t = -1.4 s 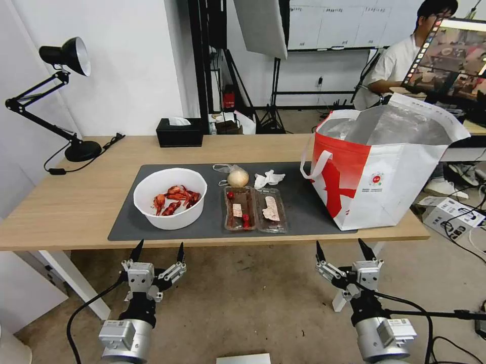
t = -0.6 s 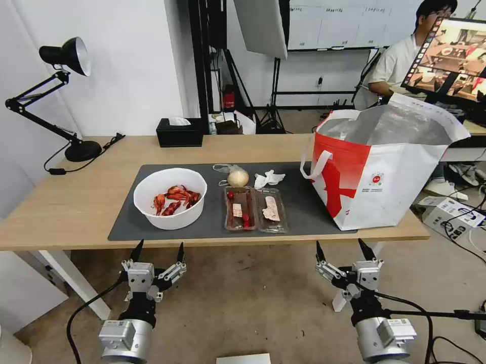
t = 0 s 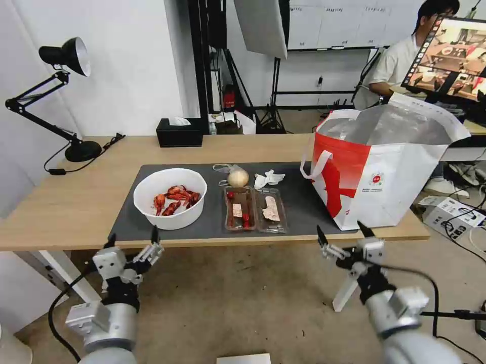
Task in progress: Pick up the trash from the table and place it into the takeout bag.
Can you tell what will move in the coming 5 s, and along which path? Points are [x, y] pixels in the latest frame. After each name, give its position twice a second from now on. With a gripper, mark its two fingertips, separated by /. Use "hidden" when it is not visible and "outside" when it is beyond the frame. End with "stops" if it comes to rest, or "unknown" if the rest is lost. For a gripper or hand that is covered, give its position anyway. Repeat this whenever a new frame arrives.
robot's left gripper: [113, 237]/[155, 226] [115, 239]/[157, 227] [121, 245]/[161, 234] [123, 244]/[163, 233] [123, 244]/[162, 234] [126, 246]/[165, 235] [123, 247]/[163, 236] [121, 250]/[161, 239] [120, 251]/[160, 240] stops
robot's right gripper: [358, 222]/[319, 227] [354, 214]/[315, 221] [347, 212]/[309, 221] [310, 208]/[277, 217] [282, 231]/[264, 211] [275, 231]/[265, 205] [266, 237]/[258, 209] [265, 236]/[257, 208] [266, 236]/[257, 208] [265, 234]/[256, 206] [264, 232]/[256, 204]

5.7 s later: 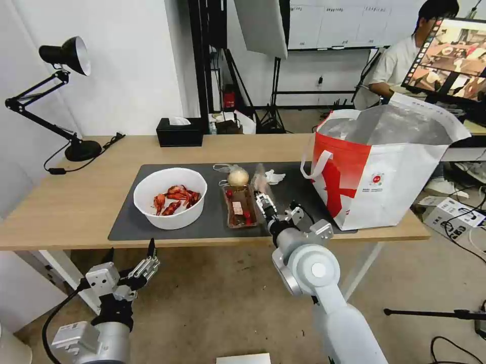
clear plastic clamshell food box: [248, 200] [240, 206] [240, 206] [240, 206] [240, 206] stops
robot's left gripper: [112, 251]/[153, 240] [110, 252]/[152, 241] [108, 251]/[150, 239] [111, 251]/[152, 240] [111, 250]/[152, 239] [114, 249]/[155, 239] [150, 232]/[185, 229] [179, 224]/[208, 222] [198, 224]/[219, 218] [210, 223]/[227, 213] [214, 220]/[230, 209]
robot's right gripper: [266, 219]/[255, 193] [254, 203]/[240, 179] [247, 179]/[222, 171] [236, 160]/[221, 168] [231, 182]/[230, 182] [233, 187]/[233, 187] [236, 189]/[236, 189] [234, 184]/[234, 184] [231, 187]/[231, 187] stops

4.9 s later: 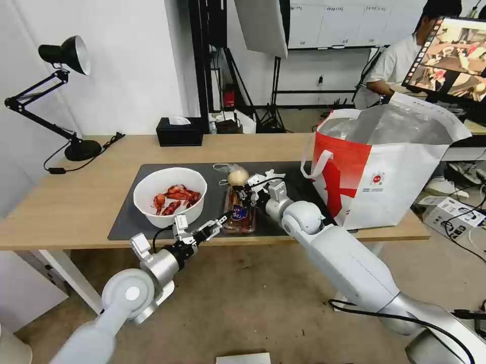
clear plastic clamshell food box: [239, 210] [238, 210] [239, 210] [239, 210] [237, 209] [236, 209] [234, 195] [222, 145] [271, 85] [373, 73] [393, 89]
robot's left gripper: [215, 222]/[232, 212] [213, 220]/[231, 209] [218, 224]/[237, 212] [221, 223]/[238, 213] [228, 221]/[234, 218] [228, 218]/[228, 218] [227, 210]/[227, 210] [211, 155]/[212, 155] [258, 93]/[259, 93] [368, 89]/[369, 89] [375, 111]/[375, 111]
robot's right gripper: [234, 188]/[234, 188] [233, 189]/[232, 189] [232, 189]/[232, 189] [232, 189]/[232, 189] [232, 189]/[232, 189] [231, 189]/[230, 189] [260, 163]/[257, 164] [307, 193]/[287, 198] [302, 224]/[272, 231] [302, 234]/[271, 240] [302, 230]/[272, 236]

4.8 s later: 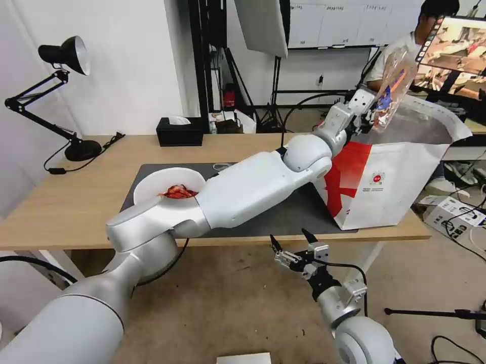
robot's left gripper: [377, 101]/[377, 101] [374, 109]/[385, 114] [342, 94]/[375, 105] [235, 112]/[268, 124] [186, 147]/[220, 156] [148, 189]/[185, 195] [135, 232]/[171, 235] [138, 234]/[173, 238] [139, 234]/[174, 238] [137, 235]/[172, 238] [134, 236]/[169, 239]
robot's right gripper: [303, 231]/[272, 237] [303, 230]/[272, 236] [308, 224]/[277, 229] [310, 208]/[277, 214] [314, 206]/[280, 210] [322, 205]/[288, 209] [329, 231]/[295, 237] [326, 237]/[293, 242] [325, 237]/[292, 243] [317, 223]/[284, 230] [286, 187]/[255, 196]

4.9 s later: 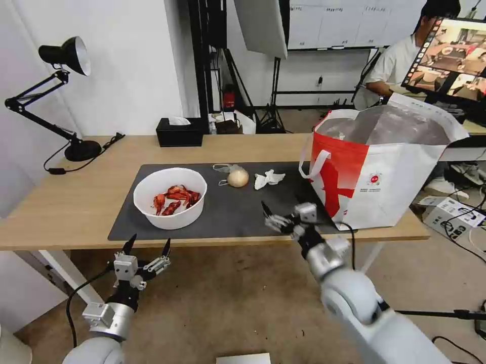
crumpled white tissue: [268, 179] [268, 179] [268, 179] [268, 179] [268, 179] [268, 179] [268, 179] [269, 178] [270, 177] [271, 171] [275, 152]
red and white takeout bag: [379, 162] [379, 162] [379, 162] [379, 162] [379, 162] [379, 162] [379, 162] [382, 163] [389, 164] stops
robot's right gripper: [294, 193]/[262, 202] [275, 181]/[245, 185] [280, 173]/[250, 173] [280, 173]/[252, 173] [284, 175]/[257, 175] [283, 175]/[257, 176] [280, 177]/[255, 178] [277, 181]/[257, 180] [272, 183]/[266, 183] [268, 179]/[268, 179] [276, 154]/[276, 154]

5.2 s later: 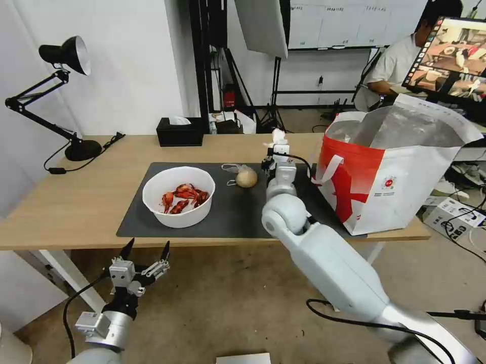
crumpled white tissue: [277, 142] [340, 110] [381, 95] hidden hidden hidden hidden hidden hidden hidden hidden
robot's left gripper: [133, 241]/[169, 243] [134, 239]/[170, 241] [141, 239]/[178, 242] [140, 237]/[177, 240] [138, 235]/[175, 238] [136, 234]/[173, 237] [135, 243]/[173, 247] [138, 262]/[174, 265] stops
robot's right gripper: [275, 146]/[275, 146] [342, 99]/[342, 99] [384, 108]/[382, 107] [393, 115]/[367, 112] [390, 113]/[348, 107] [328, 132]/[292, 137] [327, 183]/[294, 194] [330, 247]/[299, 257] [325, 247]/[294, 256] [323, 247]/[292, 256] [316, 243]/[286, 251]

